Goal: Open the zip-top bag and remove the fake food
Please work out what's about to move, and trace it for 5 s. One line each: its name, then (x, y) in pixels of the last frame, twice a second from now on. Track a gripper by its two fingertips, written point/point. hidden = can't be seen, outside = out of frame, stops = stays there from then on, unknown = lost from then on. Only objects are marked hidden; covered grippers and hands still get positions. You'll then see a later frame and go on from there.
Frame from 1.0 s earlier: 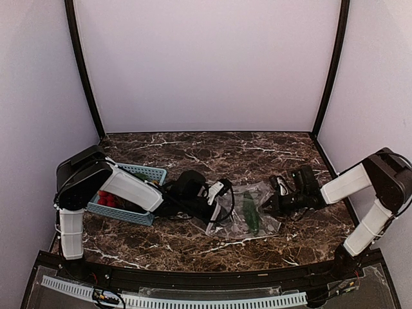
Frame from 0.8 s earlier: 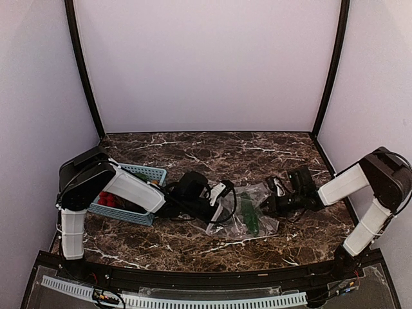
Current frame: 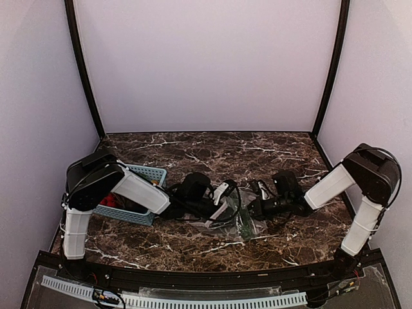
clear dotted zip-top bag: (232, 214) (231, 214) (238, 206) (243, 207) (248, 205) (250, 202) (251, 199) (252, 198) (253, 194) (252, 182) (245, 174)
green toy cucumber: (243, 218) (239, 218) (226, 214) (215, 215) (204, 208) (170, 183) (136, 161) (136, 173) (136, 182) stops
robot's left gripper: (234, 215)/(242, 221) (235, 213)/(242, 218) (224, 212)/(231, 216) (213, 212)/(219, 215) (204, 208)/(210, 209) (181, 172)/(187, 173) (124, 159)/(132, 155) (114, 177)/(120, 169) (112, 177)/(124, 163) (107, 170)/(122, 159) (122, 166)/(140, 160)
robot's right gripper: (240, 215)/(240, 215) (240, 213)/(240, 213) (265, 196)/(265, 196) (275, 197)/(276, 197) (286, 194)/(286, 194) (289, 193)/(289, 193) (289, 192)/(290, 193) (290, 192)/(290, 192) (292, 188)/(292, 189) (289, 173)/(289, 173) (277, 162)/(284, 167)

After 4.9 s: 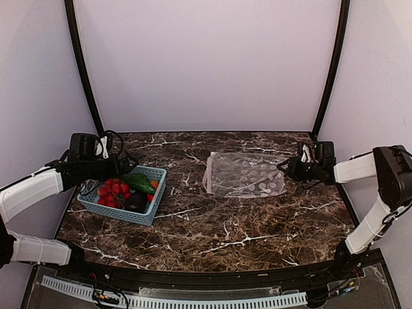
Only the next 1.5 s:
robot's left gripper: (120, 169)/(138, 162) (123, 150)/(143, 145) (139, 124)/(160, 122) (150, 149)/(172, 151)
robot's right gripper: (278, 166)/(283, 170) (286, 143)/(301, 150) (276, 118)/(290, 122) (258, 153)/(272, 153)

